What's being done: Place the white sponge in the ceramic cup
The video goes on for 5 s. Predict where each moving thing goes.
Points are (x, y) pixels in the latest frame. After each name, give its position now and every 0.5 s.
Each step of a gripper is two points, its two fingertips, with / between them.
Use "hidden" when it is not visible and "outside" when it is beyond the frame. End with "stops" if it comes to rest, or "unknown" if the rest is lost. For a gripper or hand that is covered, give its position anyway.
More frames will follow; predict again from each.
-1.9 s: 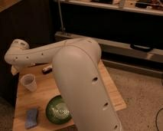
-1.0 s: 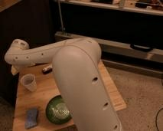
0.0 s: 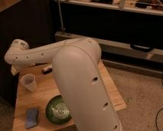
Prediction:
robot's right gripper: (12, 72)/(31, 63) (12, 72)/(31, 63) (9, 78)/(29, 68) (9, 89)/(30, 80) (14, 97)/(34, 88) (15, 107)/(36, 96) (10, 118)/(33, 107) stops

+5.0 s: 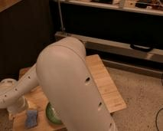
robot's right gripper: (10, 119)/(32, 108) (8, 113)/(30, 103) (15, 122)/(37, 112) (18, 124)/(40, 115) (14, 121)/(35, 113) (18, 122)/(38, 114) (21, 120)/(36, 115) (19, 121)/(34, 115) (18, 119)/(33, 114) (17, 117)/(32, 112) (15, 115)/(31, 110)

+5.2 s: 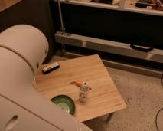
robot's right gripper: (13, 113)/(29, 107) (10, 107)/(26, 101) (8, 103)/(27, 97) (7, 104)/(29, 97) (7, 103)/(29, 97) (7, 103)/(29, 97) (11, 102)/(31, 95) (17, 102)/(36, 96) (12, 91)/(33, 87) (10, 94)/(31, 93) (10, 97)/(32, 98)

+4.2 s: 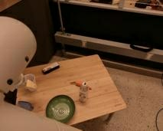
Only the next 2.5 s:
robot's right gripper: (12, 91)/(33, 88) (9, 96)/(30, 96) (12, 98)/(33, 100) (14, 98)/(35, 99) (14, 99)/(36, 100) (12, 100)/(34, 101)

